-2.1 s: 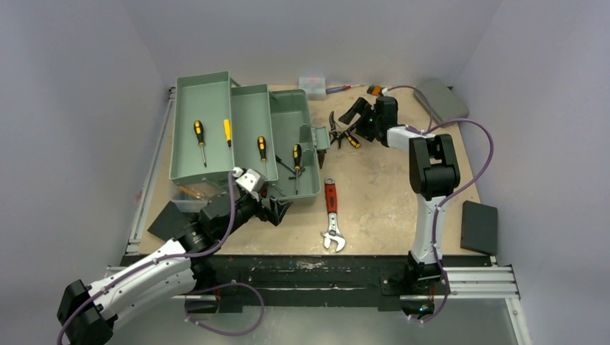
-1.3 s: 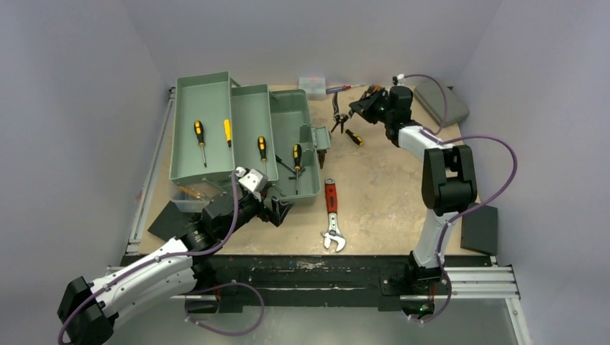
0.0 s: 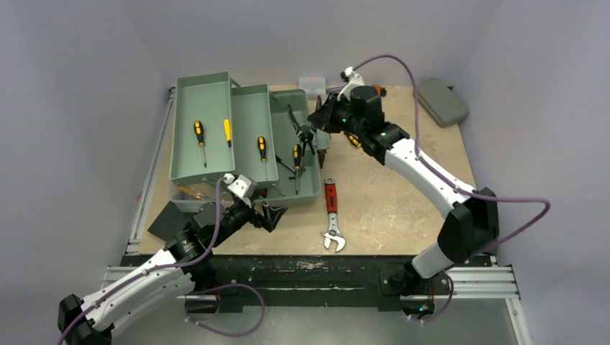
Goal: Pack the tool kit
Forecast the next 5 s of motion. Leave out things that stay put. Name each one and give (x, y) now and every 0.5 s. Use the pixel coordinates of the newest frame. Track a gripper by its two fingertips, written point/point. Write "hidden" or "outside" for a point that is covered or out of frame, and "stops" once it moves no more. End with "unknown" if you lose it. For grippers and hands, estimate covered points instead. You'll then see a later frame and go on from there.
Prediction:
black pliers: (304, 129) (293, 151) (289, 166) (289, 173) stops
black and yellow screwdriver: (349, 135) hidden hidden hidden (349, 135) (349, 135) (353, 139) (357, 138) (349, 128) (330, 132) (325, 134)
robot's left gripper: (266, 190)/(286, 206) (268, 191)/(288, 207) (269, 191)/(289, 208) (268, 191)/(288, 207) (268, 191)/(288, 208) (272, 193)/(291, 210) (272, 192)/(292, 209) (275, 194)/(294, 209) (273, 166)/(295, 174) (280, 150)/(303, 155) (298, 136)/(321, 138)
robot's right gripper: (311, 117)/(312, 117) (298, 137)/(298, 137) (286, 150)/(292, 151) (300, 123)/(317, 122) (343, 130)/(364, 130) (347, 147)/(366, 146) (350, 135)/(359, 136) (360, 145)/(363, 145) (353, 130)/(356, 130) (332, 135)/(334, 134) (323, 140)/(325, 139)

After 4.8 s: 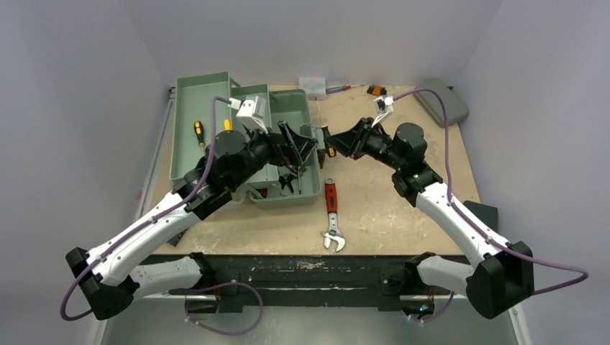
black and yellow screwdriver: (326, 132) (322, 137) (319, 140) (266, 127) (252, 143) (240, 143) hidden hidden hidden hidden hidden
yellow-handled pliers: (321, 152) (321, 152) (321, 152) (321, 152) (321, 152) (321, 152) (321, 152) (321, 152) (325, 153) (346, 159) (349, 154)
robot's left gripper: (291, 137)/(315, 140) (311, 130)/(321, 130) (321, 132)/(322, 132) (260, 115)/(262, 115) (246, 129)/(264, 128) (264, 130)/(289, 131) (264, 160)/(289, 167) (258, 168)/(283, 176) stops
robot's right gripper: (326, 138)/(328, 138) (321, 142)/(322, 141) (317, 144)/(321, 141) (320, 142)/(329, 140) (328, 142)/(345, 144) (342, 144)/(355, 148) (334, 137)/(343, 139) (327, 134)/(337, 136) (334, 136)/(339, 136) (365, 147)/(365, 147) (368, 137)/(368, 137)

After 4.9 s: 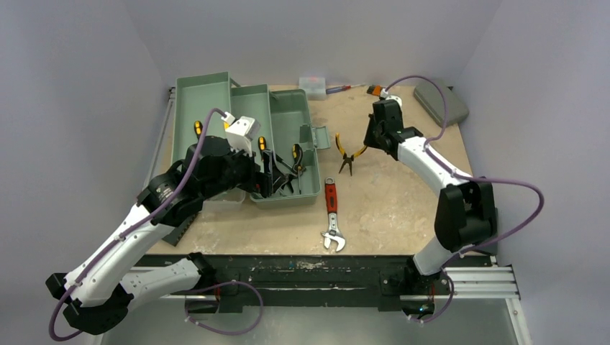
yellow-handled pliers: (349, 154) (348, 152) (345, 152) (342, 165) (342, 165) (342, 165) (344, 165) (356, 165) (342, 150) (300, 157) (289, 169)
robot's left gripper: (262, 169)/(286, 177) (259, 169)/(283, 178) (258, 171)/(282, 179) (259, 173)/(283, 181) (260, 173)/(284, 181) (260, 173)/(284, 181) (259, 174)/(282, 183) (255, 174)/(279, 183) (235, 171)/(262, 178) (189, 168)/(220, 169) (184, 170)/(217, 172)
robot's right gripper: (369, 139)/(369, 139) (367, 139)/(367, 139) (364, 140)/(364, 140) (363, 153)/(364, 153) (357, 153)/(371, 159) (350, 152)/(366, 164) (354, 161)/(354, 161) (377, 158)/(377, 158) (354, 142)/(354, 142) (314, 146)/(314, 146) (287, 144)/(308, 150)

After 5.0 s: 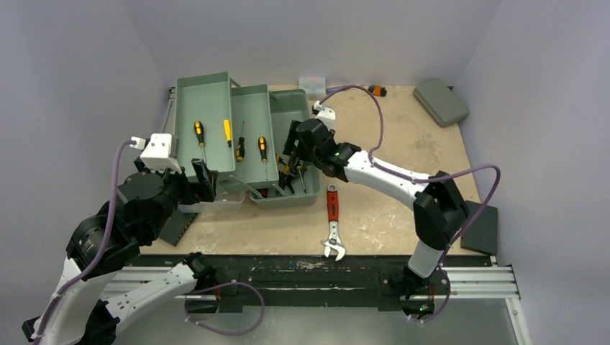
green toolbox with clear lid: (247, 140) (247, 140) (247, 141) (253, 142) (268, 140) (270, 139) (271, 138) (272, 137) (272, 137) (272, 137) (276, 135)
black pliers: (289, 173) (289, 173) (289, 173) (295, 173) (308, 171) stops
black and yellow screwdriver: (240, 143) (240, 143) (241, 143) (247, 143) (259, 139) (265, 138) (271, 137) (273, 136) (273, 136) (273, 136) (282, 135)
yellow-handled pliers: (289, 170) (288, 170) (289, 170) (294, 169) (308, 167) stops
robot's left gripper: (184, 170)/(217, 172) (179, 170)/(212, 171) (144, 184)/(181, 177) (155, 187)/(193, 181) (175, 181)/(208, 174) (173, 167)/(198, 150) (180, 167)/(185, 143) (196, 172)/(201, 151) (203, 163)/(207, 156) (206, 156)/(206, 156) (201, 140)/(201, 140)
robot's right gripper: (287, 144)/(308, 148) (294, 141)/(316, 139) (310, 161)/(319, 160) (320, 159)/(320, 159) (339, 157)/(339, 157) stops

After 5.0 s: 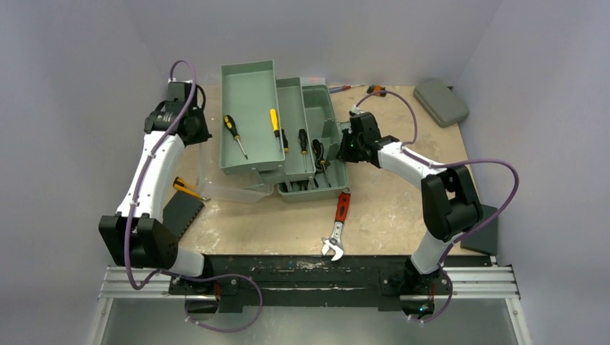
green toolbox with clear lid: (276, 134) (281, 131) (286, 127) (291, 126) (300, 129) (311, 133) stops
robot's left gripper: (201, 138)/(201, 138) (223, 110)/(223, 110) (264, 93)/(264, 93) (297, 99)/(298, 99) (305, 100)/(316, 109) (306, 98)/(325, 106) (264, 103)/(300, 102) (247, 113)/(280, 117) (252, 142)/(280, 141) (255, 140)/(283, 137) (272, 122)/(298, 118)
robot's right gripper: (339, 156)/(339, 156) (334, 160)/(334, 160) (330, 145)/(340, 147) (363, 143)/(376, 149) (375, 137)/(390, 145) (382, 136)/(397, 146) (369, 139)/(385, 147) (363, 140)/(378, 147) (374, 149)/(378, 152) (355, 152)/(355, 152) (339, 139)/(339, 139)

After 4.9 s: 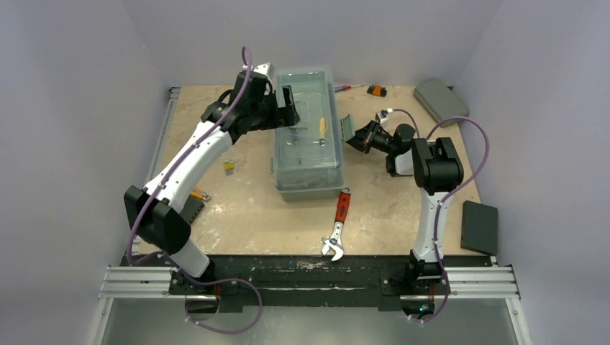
robot's left gripper: (271, 123)/(297, 118) (274, 127)/(299, 122) (275, 125)/(300, 120) (276, 124)/(301, 118) (275, 122)/(300, 117) (270, 119)/(295, 112) (265, 124)/(292, 119) (203, 145)/(231, 132) (201, 174)/(227, 163) (196, 167)/(223, 160) (196, 164)/(224, 160)
robot's right gripper: (340, 138)/(340, 138) (337, 143)/(337, 143) (337, 138)/(337, 138) (345, 137)/(345, 137) (341, 137)/(341, 137) (329, 137)/(329, 137) (340, 124)/(347, 124) (356, 132)/(381, 133) (384, 153)/(413, 156) (393, 160)/(419, 165) (392, 158)/(417, 162)

